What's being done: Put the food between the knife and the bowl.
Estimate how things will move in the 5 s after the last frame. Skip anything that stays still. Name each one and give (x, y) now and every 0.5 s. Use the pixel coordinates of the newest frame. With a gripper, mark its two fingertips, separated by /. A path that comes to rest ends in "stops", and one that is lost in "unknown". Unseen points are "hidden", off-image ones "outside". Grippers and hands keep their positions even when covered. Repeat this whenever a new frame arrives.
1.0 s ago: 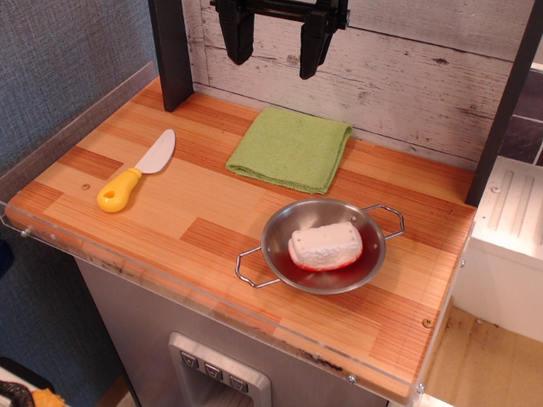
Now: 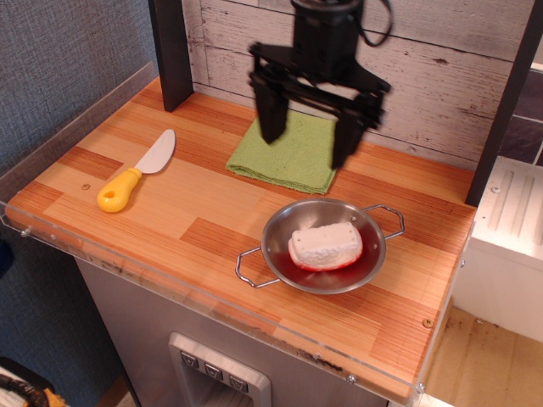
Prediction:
white and red toy sushi: (326, 247) (326, 247) (326, 247) (330, 242) (333, 216) (217, 167) (193, 196) (203, 211) stops
black robot gripper: (271, 142)/(338, 167) (297, 196)/(350, 227) (296, 230)/(343, 264) (300, 244)/(341, 279) (309, 225)/(344, 249) (191, 182)/(231, 197) (168, 213)/(201, 225) (169, 215)/(203, 230) (148, 170)/(199, 195) (146, 170)/(201, 191) (144, 169)/(203, 187)

